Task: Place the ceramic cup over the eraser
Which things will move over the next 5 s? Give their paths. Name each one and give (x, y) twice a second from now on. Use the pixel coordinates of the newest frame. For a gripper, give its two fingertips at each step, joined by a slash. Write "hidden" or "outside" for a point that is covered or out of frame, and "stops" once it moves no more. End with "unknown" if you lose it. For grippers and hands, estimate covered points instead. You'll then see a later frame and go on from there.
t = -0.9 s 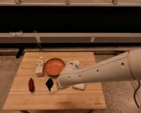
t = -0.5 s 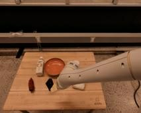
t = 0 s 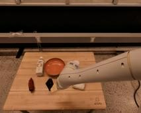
white ceramic cup: hidden hidden hidden hidden hidden (76, 69) (76, 69) (76, 69) (76, 69) (75, 71) (72, 74)
robot's right gripper: (52, 92)/(68, 85) (52, 92)/(68, 85) (52, 92)/(68, 85) (53, 90)/(69, 84) (60, 81)/(75, 75) (67, 71)/(81, 66) (68, 69)/(81, 64) (68, 69)/(80, 64) (70, 67)/(80, 63) (74, 67)/(76, 66) (72, 68)/(73, 68)

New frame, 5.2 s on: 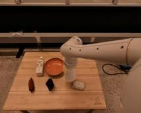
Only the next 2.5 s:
white ceramic cup: (70, 75) (62, 77) (53, 78) (48, 80) (49, 82) (49, 85)
robot's right gripper: (69, 70)/(70, 70) (59, 74)/(60, 73) (51, 72)/(52, 71) (46, 76)/(47, 75) (44, 84)/(49, 78) (42, 89)/(52, 76)

